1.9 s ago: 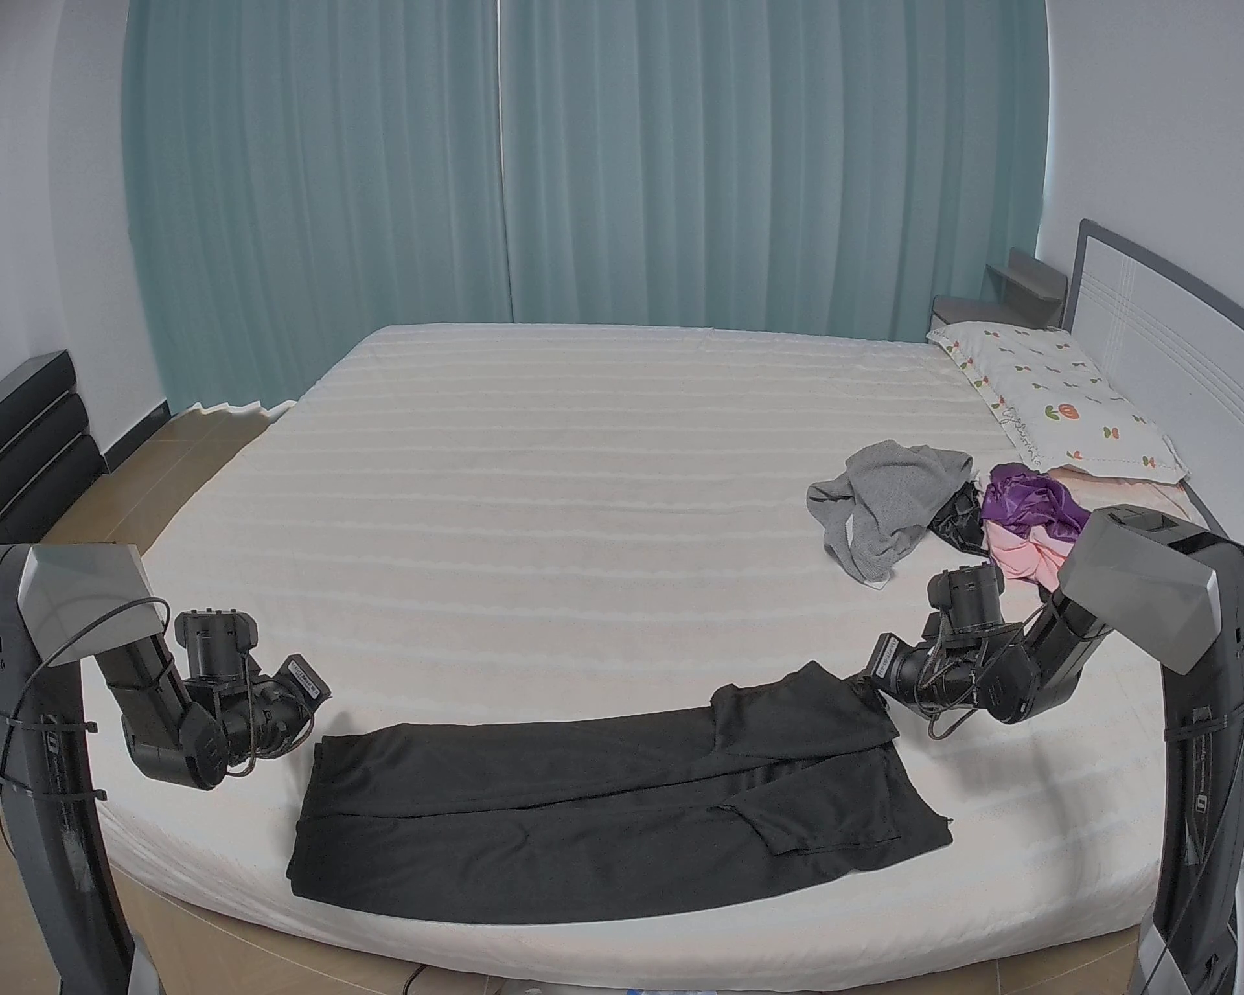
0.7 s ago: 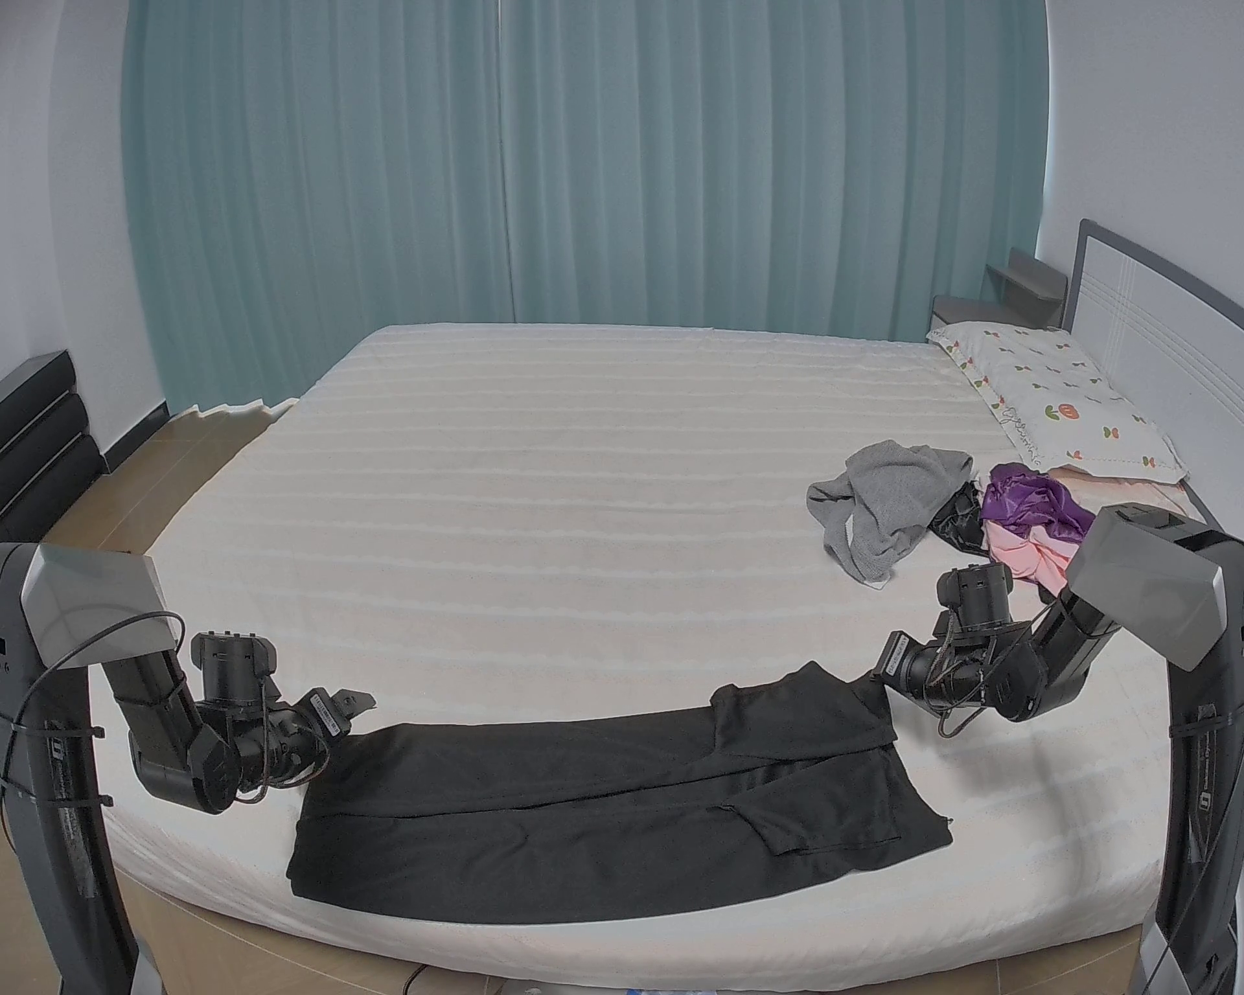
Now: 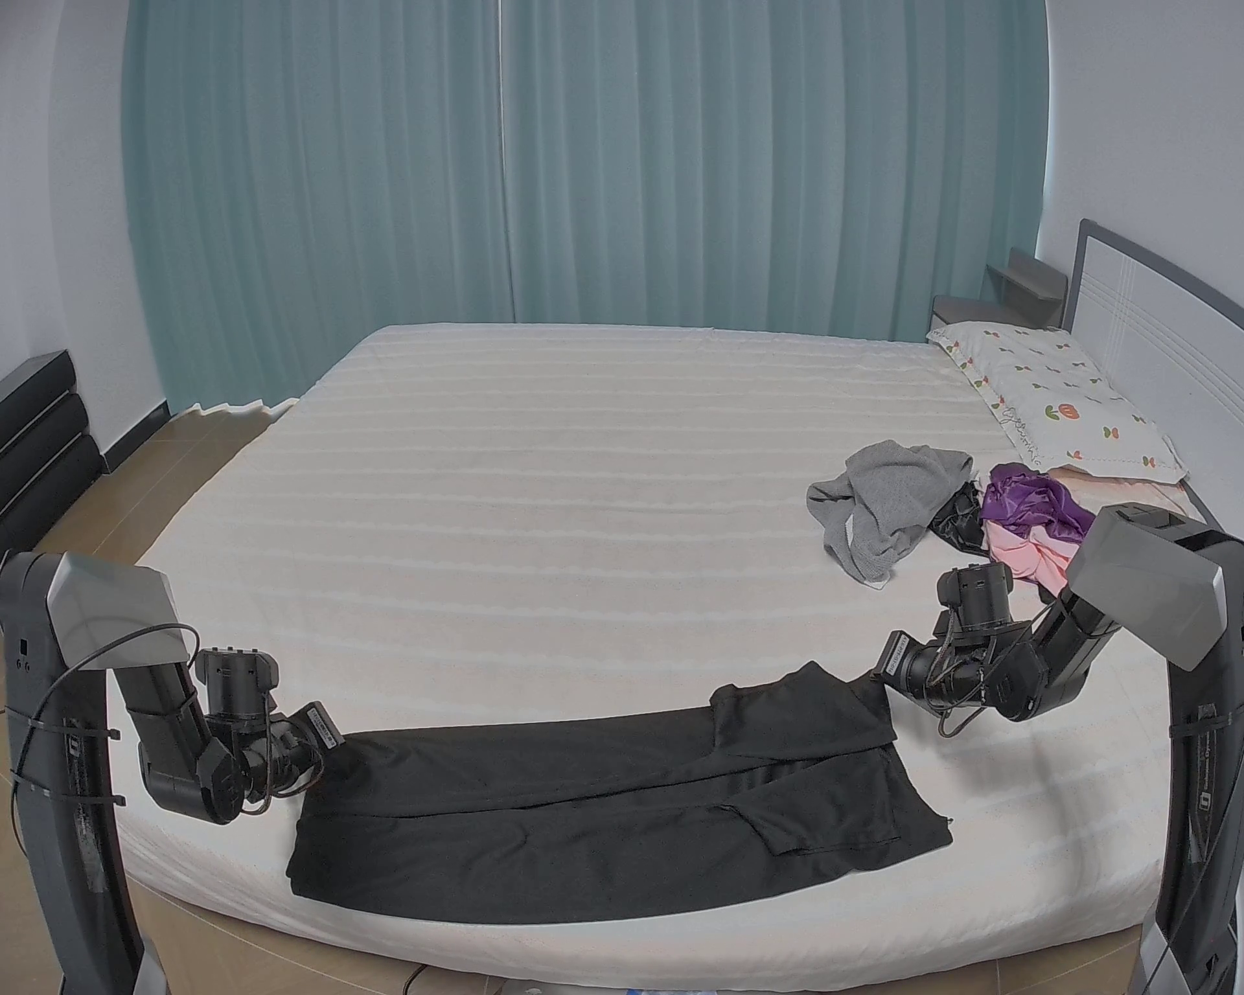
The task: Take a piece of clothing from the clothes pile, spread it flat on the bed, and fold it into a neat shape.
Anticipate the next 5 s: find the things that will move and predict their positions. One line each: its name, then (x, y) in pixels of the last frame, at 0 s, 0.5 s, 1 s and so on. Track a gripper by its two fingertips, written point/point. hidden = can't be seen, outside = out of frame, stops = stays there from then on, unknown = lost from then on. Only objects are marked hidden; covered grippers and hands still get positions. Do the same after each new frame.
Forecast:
black garment: (622, 806) (618, 806) (618, 806) (618, 806) (618, 806) (618, 806) (618, 806) (619, 806) (620, 804) (620, 792) (632, 780)
robot's left gripper: (326, 736)/(329, 734) (311, 736)/(314, 734) (296, 748)/(329, 724) (286, 740)/(328, 688) (285, 728)/(321, 669) (285, 727)/(321, 667) (285, 727)/(321, 667) (285, 726)/(321, 667) (285, 727)/(321, 667) (287, 727)/(324, 667) (293, 720)/(331, 662)
robot's right gripper: (875, 676)/(878, 678) (877, 671)/(880, 673) (865, 666)/(888, 681) (838, 650)/(893, 681) (817, 692)/(873, 708) (832, 714)/(848, 718) (855, 726)/(858, 727) (869, 728)/(872, 728) (843, 737)/(892, 742) (836, 704)/(890, 721) (834, 702)/(889, 719)

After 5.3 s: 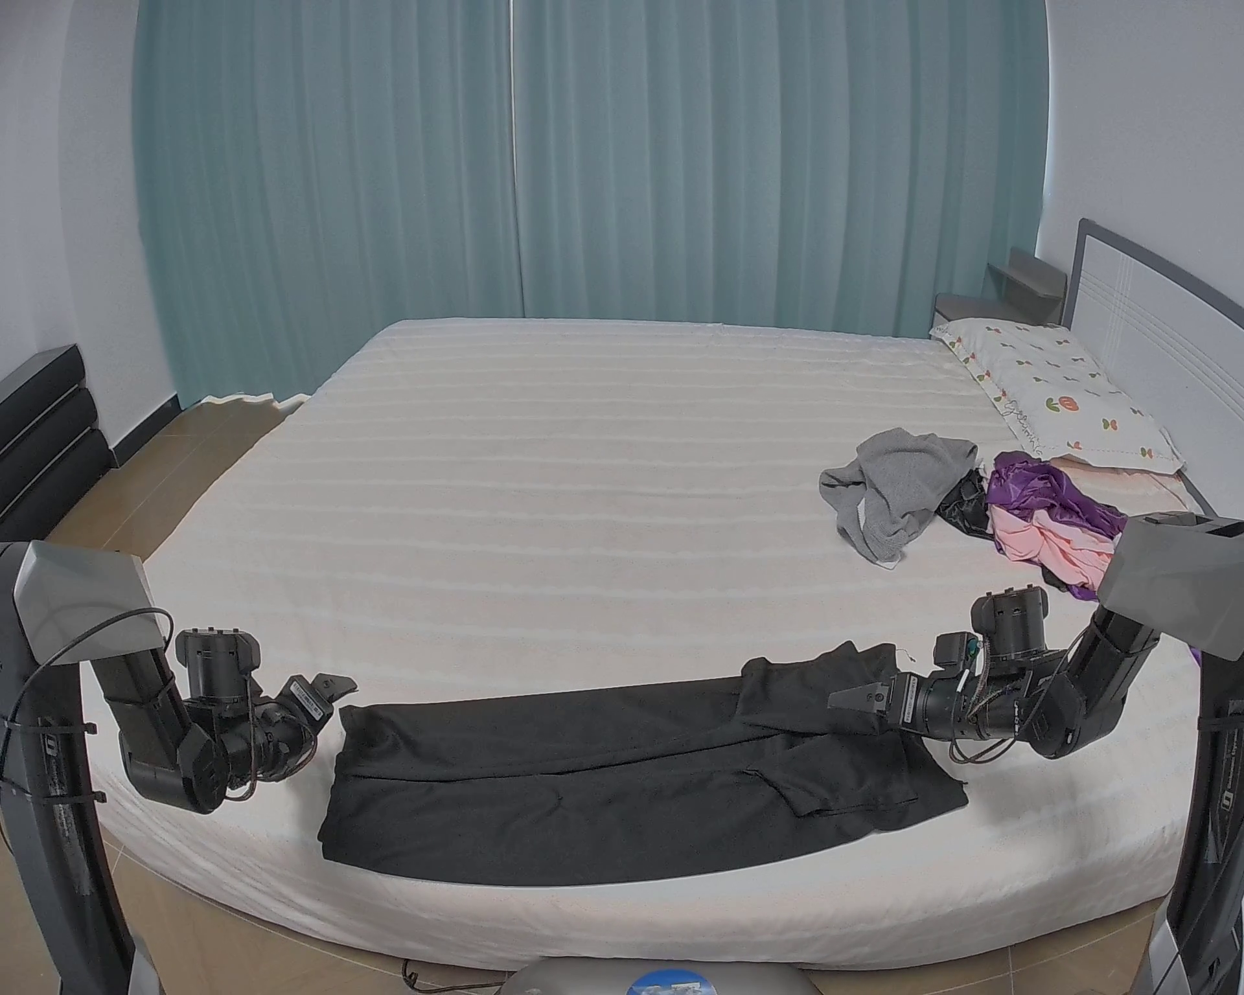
black garment: (643, 773) (643, 773) (643, 773) (642, 757) (631, 746) (612, 750) (593, 756) stops
robot's left gripper: (308, 741)/(351, 685) (327, 759)/(374, 704) (325, 759)/(373, 704) (325, 760)/(372, 704) (326, 743)/(368, 682) (297, 742)/(345, 685) (289, 748)/(339, 695) (296, 749)/(300, 746) (293, 754)/(297, 751) (275, 740)/(326, 687) (287, 716)/(333, 667)
robot's right gripper: (833, 701)/(887, 718) (832, 702)/(886, 718) (834, 696)/(888, 713) (844, 675)/(899, 692) (853, 644)/(905, 668) (850, 648)/(903, 672) (848, 652)/(901, 676) (848, 657)/(901, 681) stops

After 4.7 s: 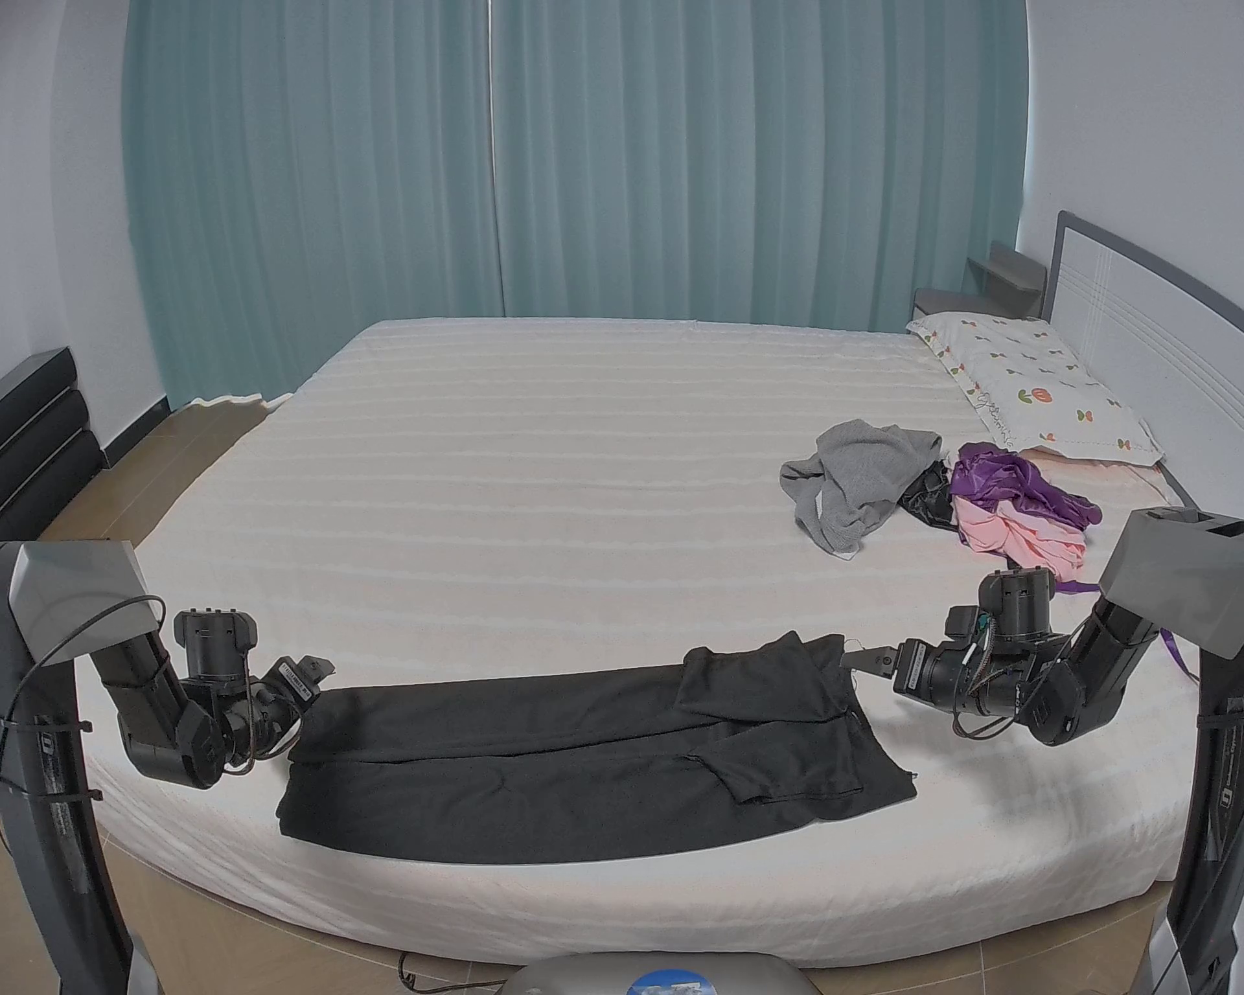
robot's left gripper: (281, 723)/(329, 670) (300, 702)/(318, 683) (297, 691)/(299, 688) (284, 707)/(313, 672) (283, 726)/(329, 674) (292, 740)/(352, 708) (294, 756)/(358, 732) (326, 760)/(353, 750) (336, 749)/(341, 747) (334, 747)/(339, 744) (331, 720)/(336, 717)

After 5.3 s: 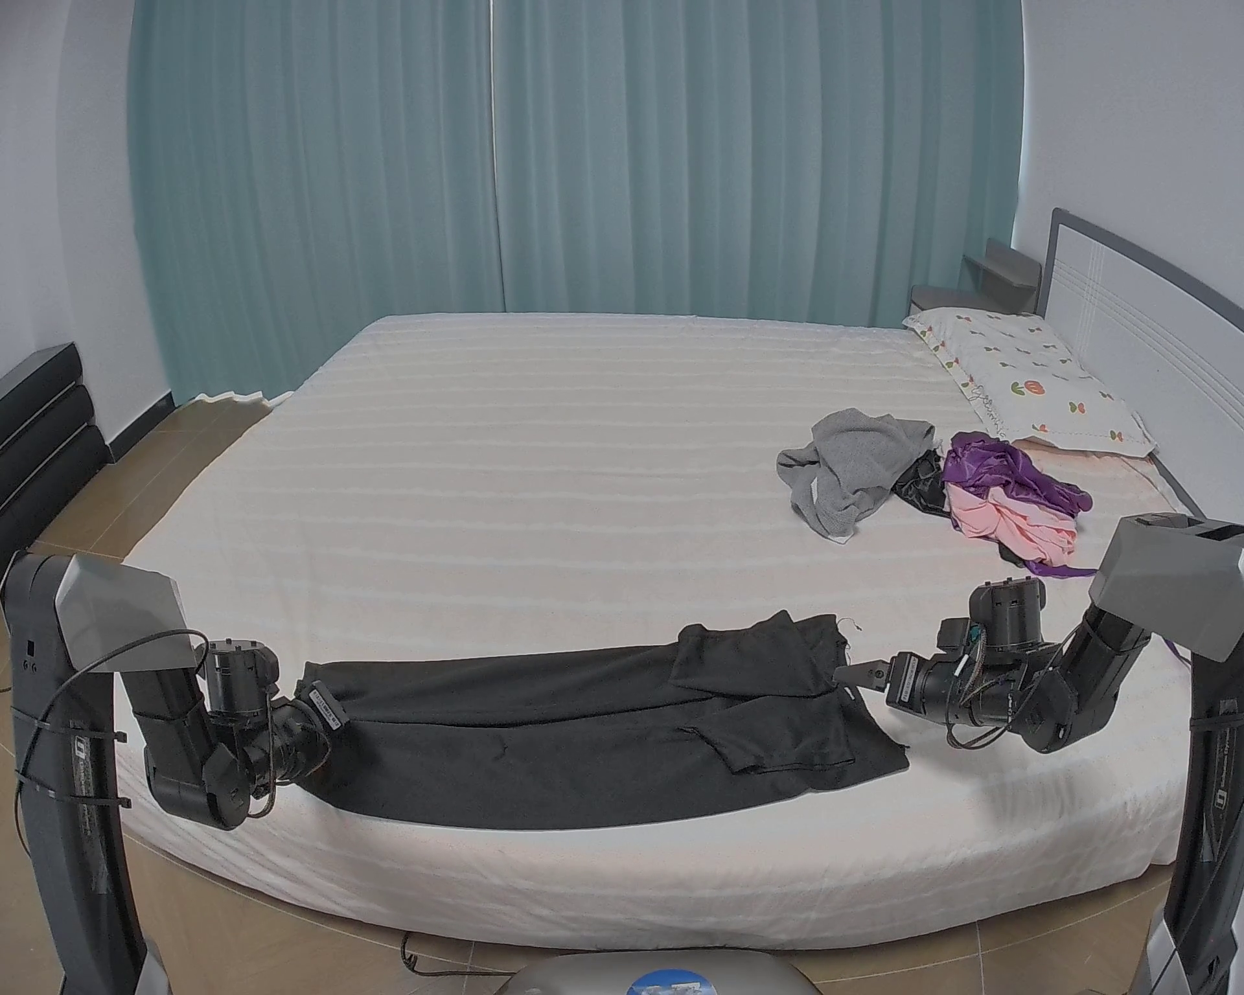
black garment: (593, 729) (576, 727) (551, 725) (518, 722) (466, 722) (461, 728) (461, 729) (478, 730) (540, 735) (627, 740) (677, 743)
robot's left gripper: (332, 712)/(337, 708) (334, 690)/(338, 686) (373, 664)/(379, 660) (451, 644)/(458, 640) (503, 640)/(509, 637) (491, 657)/(571, 618) (446, 678)/(520, 624) (405, 716)/(448, 642) (395, 732)/(435, 658) stops
robot's right gripper: (838, 676)/(892, 698) (838, 676)/(892, 698) (838, 676)/(892, 697) (839, 676)/(895, 697) (838, 680)/(894, 701) (832, 685)/(889, 706) (832, 685)/(889, 705) (821, 689)/(881, 708) (759, 701)/(829, 718) (702, 719)/(780, 728) (740, 725)/(822, 733)

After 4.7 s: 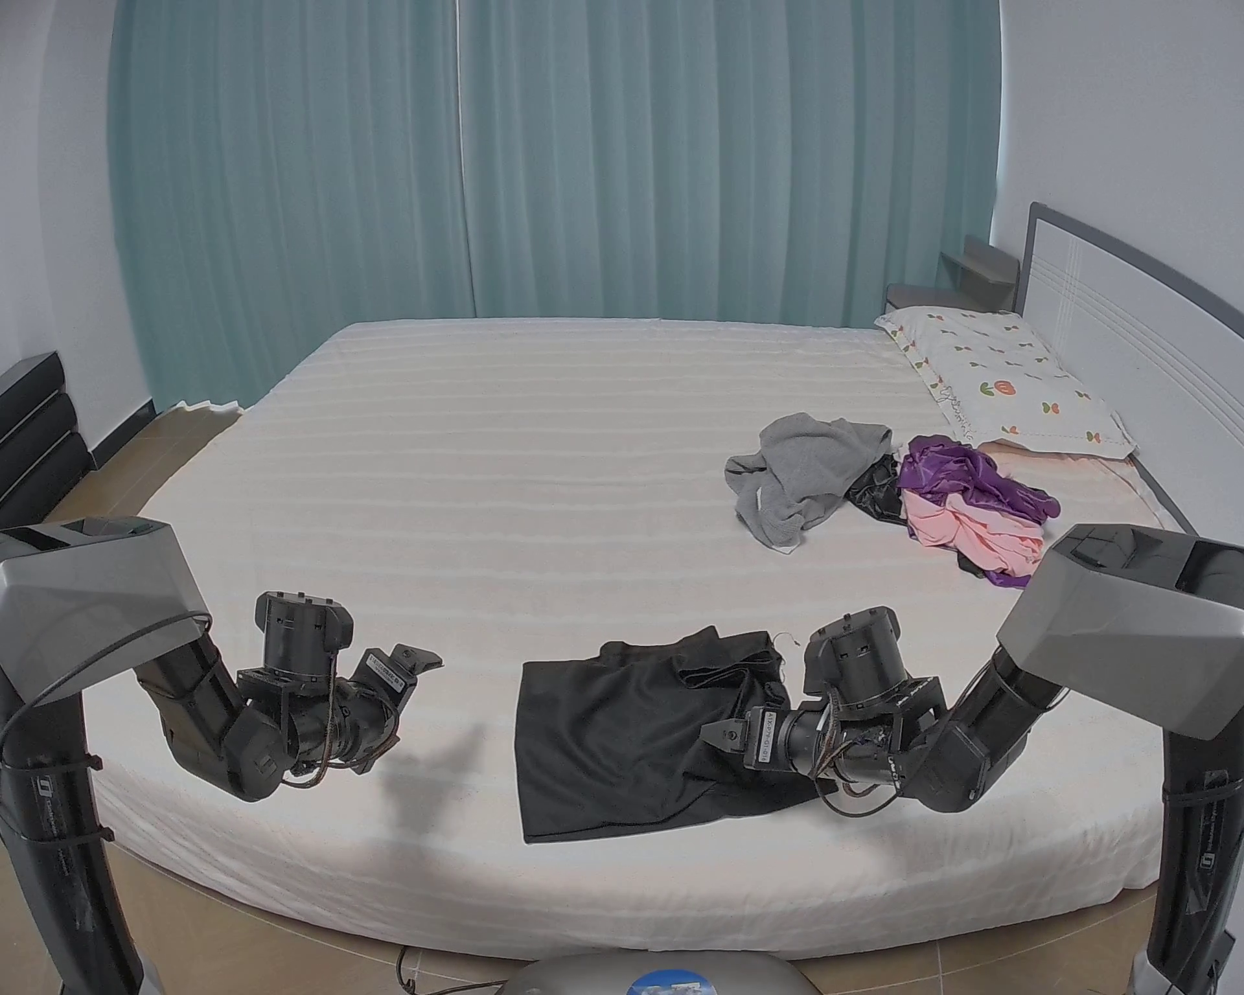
black garment: (663, 740) (687, 745) (702, 748) (704, 748) (704, 748) (707, 768) (709, 781) stops
robot's right gripper: (711, 730)/(793, 739) (768, 732)/(850, 740) (836, 764)/(916, 752) (831, 722)/(904, 716) (736, 678)/(809, 693) (678, 696)/(752, 712) (689, 711)/(762, 726) (762, 632)/(829, 658) (768, 650)/(833, 675) (810, 673)/(814, 674) (809, 663)/(842, 674)

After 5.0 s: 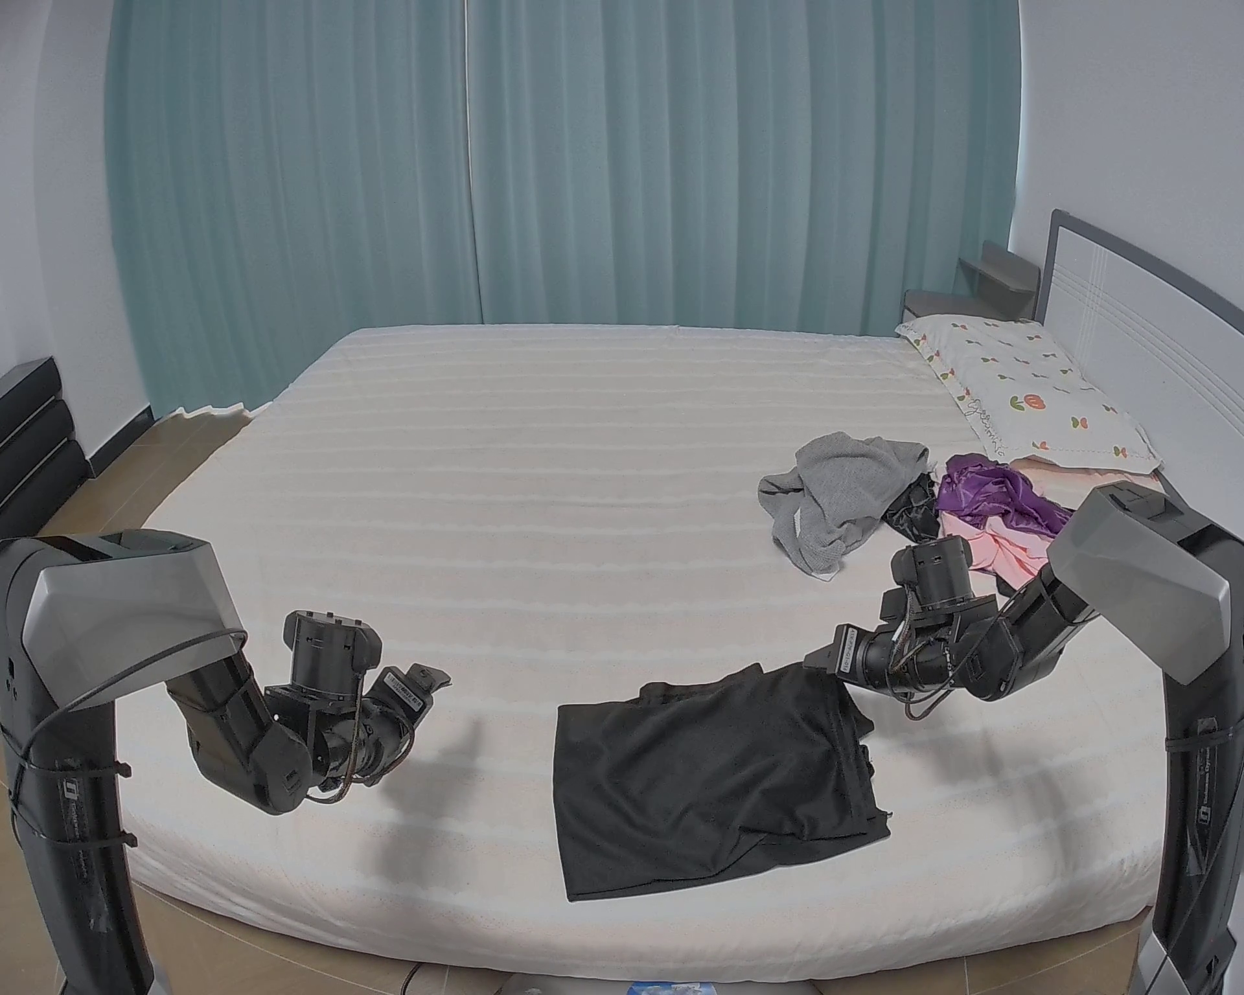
black garment: (709, 781) (709, 781) (706, 747) (704, 726) (704, 724) (707, 724) (712, 725) (713, 725) (716, 747) (720, 765) (723, 766)
robot's right gripper: (809, 663)/(842, 674) (792, 645)/(860, 667) (813, 724)/(880, 733) (803, 748)/(869, 748) (828, 749)/(840, 749) (866, 748)/(869, 748) (884, 749)/(887, 749) (848, 724)/(911, 722) (825, 645)/(883, 666) (792, 643)/(848, 668) (828, 657)/(831, 658)

